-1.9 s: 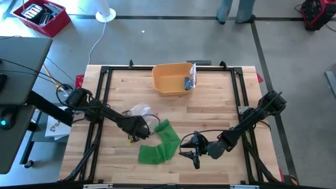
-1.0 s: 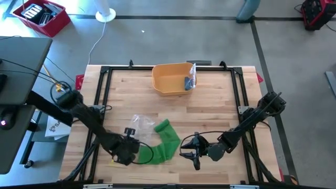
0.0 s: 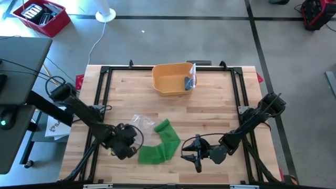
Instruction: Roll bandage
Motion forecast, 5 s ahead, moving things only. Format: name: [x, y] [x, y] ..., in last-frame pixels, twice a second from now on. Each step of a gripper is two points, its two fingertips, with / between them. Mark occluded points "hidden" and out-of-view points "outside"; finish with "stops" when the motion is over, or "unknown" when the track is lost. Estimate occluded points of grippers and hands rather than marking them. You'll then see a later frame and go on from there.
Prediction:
clear plastic bag: [142, 129] [142, 129] [142, 129] [142, 129] [142, 129] [141, 130] [148, 134] [158, 138] [163, 141] [165, 145] [164, 145]
robot's left gripper: [135, 140]/[135, 140] [141, 136]/[141, 136] [144, 138]/[144, 138] [133, 144]/[133, 145] [134, 138]/[133, 142] [134, 142]/[134, 142] [143, 145]/[143, 145] [156, 150]/[156, 150] [156, 151]/[156, 151] [163, 151]/[163, 154] [168, 157]/[168, 158]
robot's right gripper: [181, 157]/[181, 151] [181, 155]/[181, 149] [179, 152]/[180, 146] [176, 152]/[176, 145] [177, 152]/[178, 146] [178, 153]/[178, 147] [173, 163]/[172, 156] [166, 156]/[164, 150] [165, 146]/[164, 144] [169, 151]/[169, 151] [169, 153]/[169, 153]

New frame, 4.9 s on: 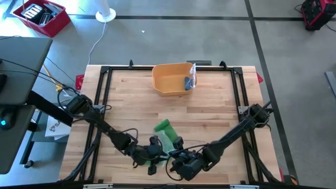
robot's left gripper: [168, 156]/[168, 159] [167, 158]/[167, 158] [168, 153]/[168, 153] [171, 153]/[171, 153] [168, 158]/[168, 158] [168, 159]/[168, 159] [170, 160]/[170, 161] [163, 152]/[163, 152] [165, 147]/[165, 153] [168, 143]/[166, 148] [168, 141]/[168, 142]
robot's right gripper: [169, 153]/[169, 153] [170, 153]/[170, 152] [174, 155]/[175, 149] [168, 152]/[170, 147] [170, 152]/[170, 152] [167, 159]/[167, 156] [165, 157]/[165, 157] [171, 151]/[171, 151] [185, 148]/[185, 148] stops

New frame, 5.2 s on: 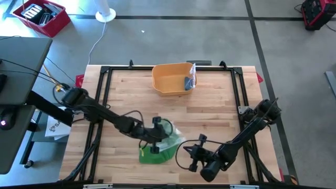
clear plastic bag: [171, 139] [171, 144] [172, 146] [170, 146] [170, 143] [170, 142] [170, 144] [172, 145] [173, 141] [174, 136] [171, 140]
robot's left gripper: [169, 136]/[169, 136] [172, 147]/[172, 147] [175, 151]/[175, 151] [168, 146]/[168, 146] [164, 136]/[164, 136] [164, 136]/[164, 136] [167, 142]/[167, 142] [168, 143]/[168, 143] [172, 144]/[172, 144] [173, 142]/[173, 142] [172, 139]/[172, 139]
robot's right gripper: [184, 148]/[184, 148] [174, 157]/[175, 150] [171, 152]/[171, 151] [175, 154]/[175, 154] [177, 151]/[177, 151] [182, 152]/[183, 149] [181, 160]/[181, 152] [175, 151]/[174, 146] [176, 147]/[175, 143] [175, 139]/[175, 139] [176, 147]/[176, 147]

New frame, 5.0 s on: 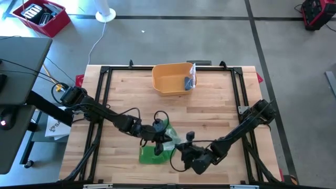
clear plastic bag: [171, 140] [171, 144] [172, 143] [174, 142] [175, 141] [177, 140] [177, 139] [173, 134] [172, 135] [159, 132] [147, 121]
robot's left gripper: [172, 139]/[172, 139] [173, 135]/[173, 138] [175, 149]/[174, 153] [178, 145]/[178, 147] [178, 147]/[177, 150] [177, 144]/[177, 147] [174, 140]/[174, 141] [178, 141]/[178, 141] [175, 135]/[175, 135] [158, 130]/[158, 130] [141, 114]/[142, 114]
robot's right gripper: [176, 147]/[176, 147] [180, 152]/[180, 152] [179, 149]/[179, 149] [179, 152]/[179, 152] [179, 149]/[179, 149] [176, 146]/[176, 146] [176, 148]/[176, 147] [181, 147]/[180, 141] [181, 151]/[180, 146] [178, 152]/[178, 146] [179, 149]/[179, 143]

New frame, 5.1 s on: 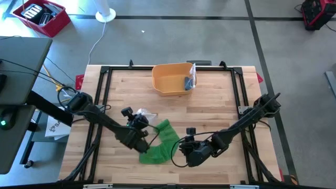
clear plastic bag: [145, 119] [138, 111] stops
robot's left gripper: [141, 113]/[141, 113] [132, 109]/[137, 114] [150, 131]/[153, 135] [153, 131]/[157, 133] [155, 126]/[159, 129] [158, 126]/[161, 130] [161, 129]/[162, 133] [161, 141]/[161, 141] [161, 144]/[161, 146] [164, 144]/[164, 146] [159, 155]/[159, 155]
robot's right gripper: [179, 149]/[179, 143] [180, 143]/[180, 138] [171, 125]/[174, 120] [167, 125]/[169, 122] [167, 131]/[168, 127] [167, 130]/[167, 128] [171, 135]/[171, 135] [173, 143]/[173, 137] [173, 141]/[173, 140] [177, 148]/[177, 148] [176, 154]/[176, 148]

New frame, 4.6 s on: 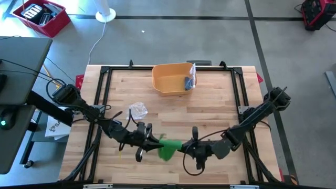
green bandage: [169, 148] [167, 150] [167, 151] [168, 148] [168, 141] [169, 156] [169, 145] [168, 133] [167, 121] [164, 119] [161, 128]
robot's left gripper: [164, 144]/[164, 145] [159, 157]/[158, 157] [160, 153]/[159, 156] [163, 148]/[163, 148] [162, 142]/[162, 142] [161, 155]/[161, 156] [160, 148]/[160, 148] [154, 132]/[154, 132] [157, 129]/[157, 129] [155, 134]/[155, 134] [147, 133]/[147, 133]
robot's right gripper: [177, 149]/[177, 148] [175, 154]/[174, 147] [174, 149]/[174, 148] [177, 151]/[177, 151] [187, 157]/[187, 151] [187, 155]/[187, 149] [175, 159]/[175, 153] [174, 153]/[175, 145] [161, 141]/[164, 131] [158, 130]/[162, 121] [167, 149]/[171, 139]

